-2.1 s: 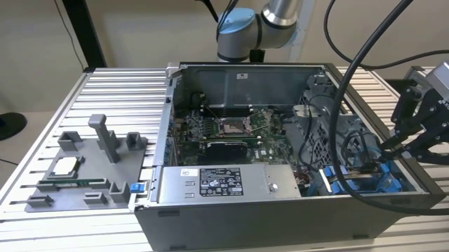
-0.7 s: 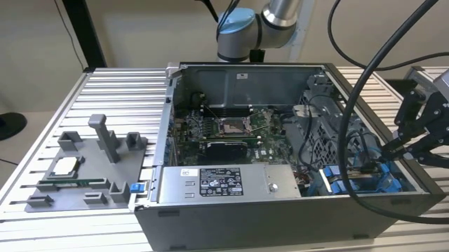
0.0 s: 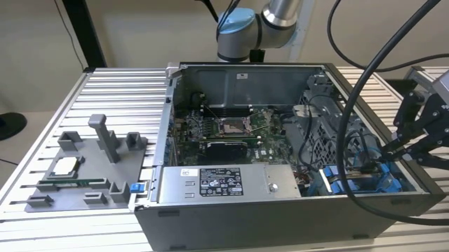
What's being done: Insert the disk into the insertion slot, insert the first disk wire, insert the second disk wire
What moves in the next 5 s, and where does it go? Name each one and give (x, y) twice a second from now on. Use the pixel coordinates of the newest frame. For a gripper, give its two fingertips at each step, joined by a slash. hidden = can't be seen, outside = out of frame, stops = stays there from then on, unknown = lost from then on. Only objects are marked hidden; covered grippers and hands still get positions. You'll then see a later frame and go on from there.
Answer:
gripper: (383, 127)/(410, 174) (389, 153)/(389, 153) (389, 153)/(389, 153) (388, 153)/(388, 153) (388, 153)/(388, 153) (390, 151)/(390, 151) (390, 148)/(390, 148) (388, 146)/(388, 146) (385, 145)/(385, 145) (381, 145)/(381, 145) (377, 145)/(377, 145)

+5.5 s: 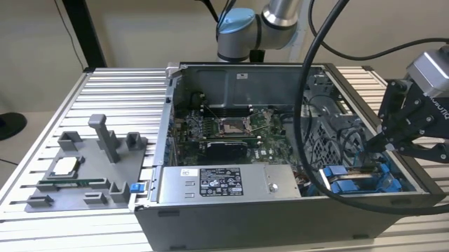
blue disk data cable: (358, 148) (358, 149) (357, 149) (357, 150) (356, 150) (355, 152) (353, 153) stops
gripper: (374, 146)/(374, 146) (373, 146)/(373, 146) (372, 146)/(372, 146) (370, 146)/(370, 146) (370, 148)/(370, 148) (368, 151)/(368, 151) (365, 155)/(365, 155) (364, 159)/(364, 159) stops

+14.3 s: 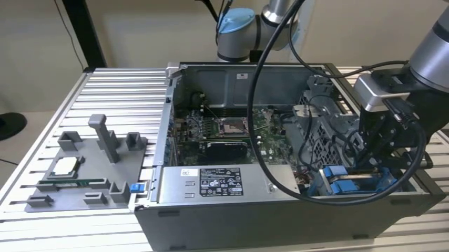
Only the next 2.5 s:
gripper: (363, 162)/(363, 162) (363, 162)/(363, 162) (362, 163)/(362, 163) (353, 140)/(379, 182) (357, 135)/(384, 177) (362, 126)/(392, 169)

